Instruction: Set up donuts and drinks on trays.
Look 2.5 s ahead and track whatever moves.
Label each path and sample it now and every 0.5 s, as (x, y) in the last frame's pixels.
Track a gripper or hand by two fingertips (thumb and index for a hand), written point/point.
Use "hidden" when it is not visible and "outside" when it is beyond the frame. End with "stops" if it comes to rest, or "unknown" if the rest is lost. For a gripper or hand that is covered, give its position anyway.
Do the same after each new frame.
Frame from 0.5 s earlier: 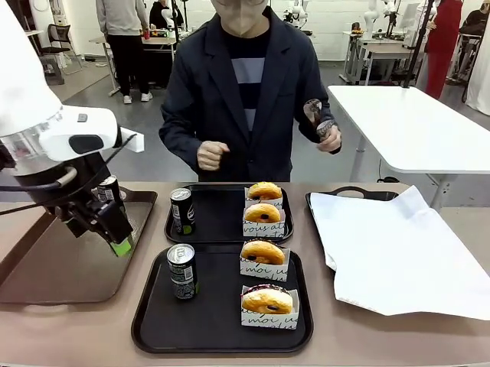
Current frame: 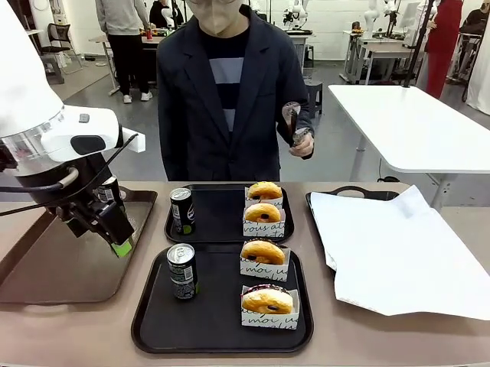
metal tongs: (295, 125) (293, 128) (291, 132) (292, 134) (294, 135) (295, 137)
hand on the right: (302, 136)/(292, 148) (298, 139)/(290, 151) (295, 142)/(288, 155) (294, 143)/(288, 156) stops
robot's left gripper: (124, 252)/(87, 233) (124, 252)/(87, 234) (124, 251)/(87, 233) (30, 182)/(12, 207) outside outside

